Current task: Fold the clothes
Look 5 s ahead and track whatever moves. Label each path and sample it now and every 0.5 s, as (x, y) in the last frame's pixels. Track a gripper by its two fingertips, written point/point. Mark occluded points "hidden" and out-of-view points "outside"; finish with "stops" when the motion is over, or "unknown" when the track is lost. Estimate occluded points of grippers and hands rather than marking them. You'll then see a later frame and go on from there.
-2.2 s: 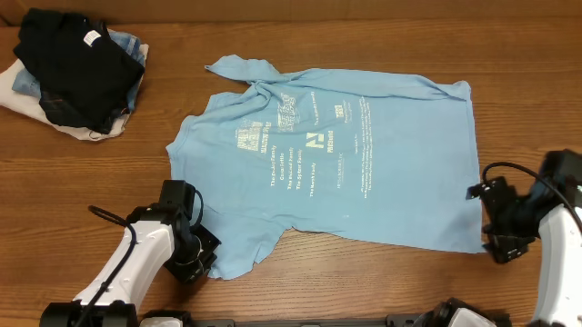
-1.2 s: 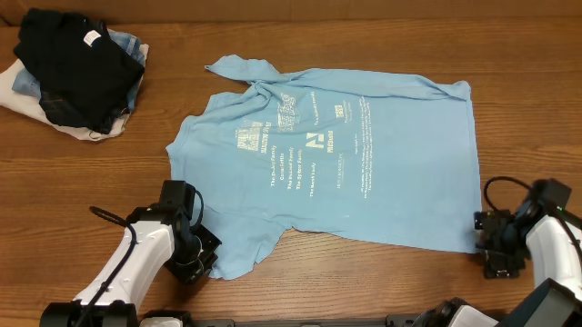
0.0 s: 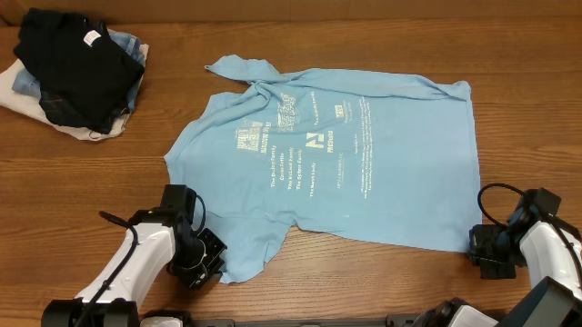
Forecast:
light blue printed t-shirt: (327, 162) (327, 163) (326, 167) (324, 170) (324, 171) (324, 171) (323, 172) (323, 181) (325, 180) (329, 169) (331, 161)
robot's left gripper: (223, 273)/(223, 272) (218, 280)/(218, 280) (201, 282)/(201, 282) (194, 280)/(194, 279) (193, 278)/(193, 278) (193, 278)/(193, 278) (193, 278)/(193, 278) (192, 284)/(192, 284) (186, 241)/(186, 241) (190, 211)/(190, 211) (195, 183)/(195, 183)
robot's right gripper: (472, 259)/(472, 259) (475, 258)/(475, 258) (482, 262)/(482, 262) (508, 244)/(509, 255) (488, 247)/(492, 265) (473, 245)/(477, 271) (472, 252)/(472, 254) (473, 280)/(473, 280) (501, 262)/(501, 262) (506, 230)/(506, 231) (495, 210)/(495, 211)

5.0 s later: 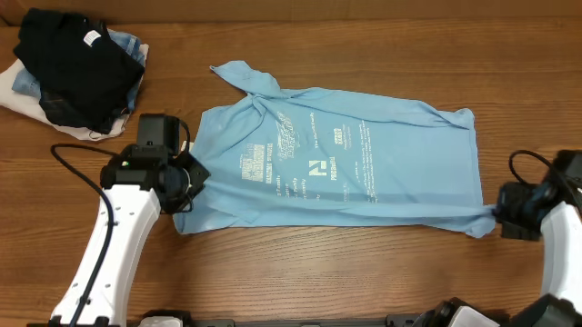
robot's left gripper: (195, 185)/(195, 185) (192, 169)/(192, 168) (192, 172)/(192, 172) (172, 184)/(206, 156) (171, 179)/(210, 154) (224, 197)/(256, 182) (231, 208)/(256, 191) (227, 204)/(250, 187) (219, 209)/(240, 192) (228, 201)/(233, 197) (232, 196)/(233, 196)
robot's right gripper: (497, 211)/(497, 212) (476, 199)/(476, 200) (478, 195)/(478, 197) (476, 166)/(489, 207) (464, 125)/(488, 164) (396, 135)/(425, 161) (400, 136)/(432, 164) stops

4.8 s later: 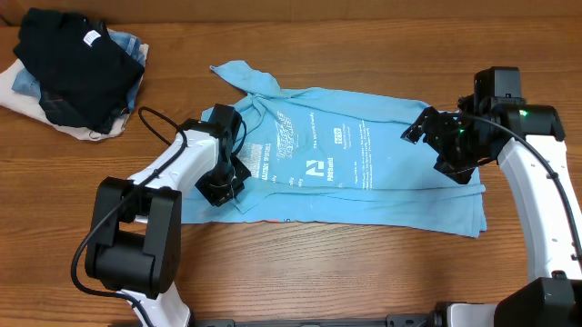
robot's left gripper: (231, 198)/(232, 198) (236, 181)/(237, 180) (228, 192)/(229, 192) (224, 195)/(225, 194) (227, 175)/(231, 172) (224, 176)/(234, 169) (216, 195)/(241, 179) (228, 201)/(244, 190) (228, 207)/(244, 196) (237, 199)/(237, 199) (245, 177)/(245, 177)

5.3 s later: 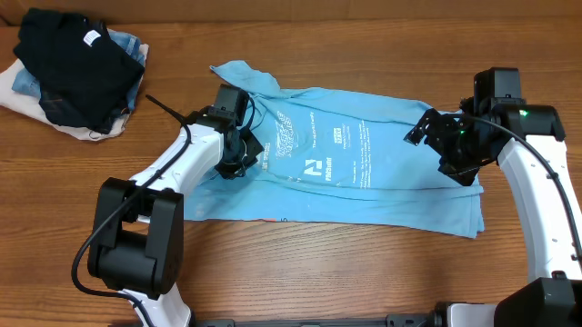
robot's left gripper: (249, 162)/(249, 162) (241, 152)/(247, 147) (242, 156)/(249, 153) (206, 166)/(237, 147) (207, 188)/(232, 169) (216, 173)/(234, 158) (214, 144)/(238, 129) (210, 135)/(238, 123) (226, 168)/(250, 157) (240, 165)/(251, 160) (245, 159)/(253, 155)

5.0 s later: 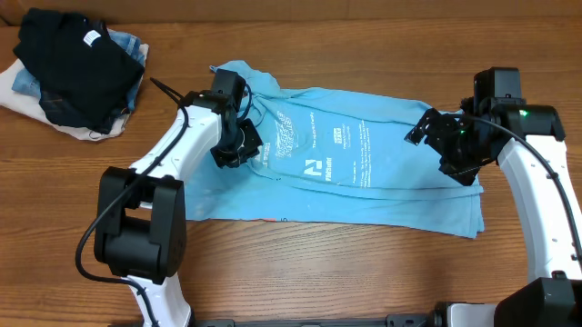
robot's left gripper: (245, 159)/(253, 155) (257, 148)/(257, 148) (245, 143)/(266, 131) (234, 93)/(273, 77) (204, 54)/(242, 38) (211, 71)/(245, 58) (203, 72)/(236, 62) (201, 72)/(228, 64) (202, 73)/(224, 66) (202, 71)/(225, 63) (208, 71)/(228, 65)
robot's right gripper: (406, 139)/(440, 167) (406, 139)/(440, 167) (407, 137)/(441, 165) (424, 102)/(459, 130) (415, 121)/(448, 148) (415, 122)/(448, 149) (415, 125)/(448, 151) (415, 126)/(447, 152) (415, 126)/(447, 152) (415, 126)/(447, 152) (426, 115)/(457, 143)

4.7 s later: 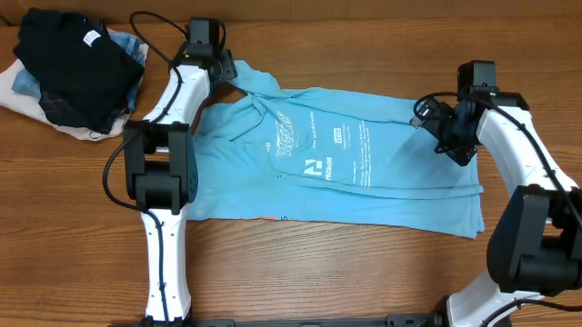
light blue printed t-shirt: (328, 159) (328, 159) (328, 159) (328, 159) (328, 159) (328, 159) (328, 160) (328, 164) (328, 169) stops
robot's left gripper: (204, 72)/(227, 65) (209, 71)/(227, 66) (210, 73)/(225, 68) (210, 73)/(224, 69) (211, 73)/(222, 70) (217, 72)/(217, 72) (213, 78)/(213, 78) (197, 90)/(198, 90) (180, 108)/(180, 108) (185, 134)/(185, 134) (179, 146)/(179, 146)
robot's right gripper: (415, 125)/(447, 152) (454, 112)/(474, 136) (453, 114)/(470, 138) (451, 114)/(466, 134) (456, 115)/(464, 126) (460, 120)/(460, 121) (461, 121)/(461, 121) (484, 134)/(484, 135) (485, 137)/(485, 137) (498, 140)/(498, 140) (495, 147)/(495, 147)

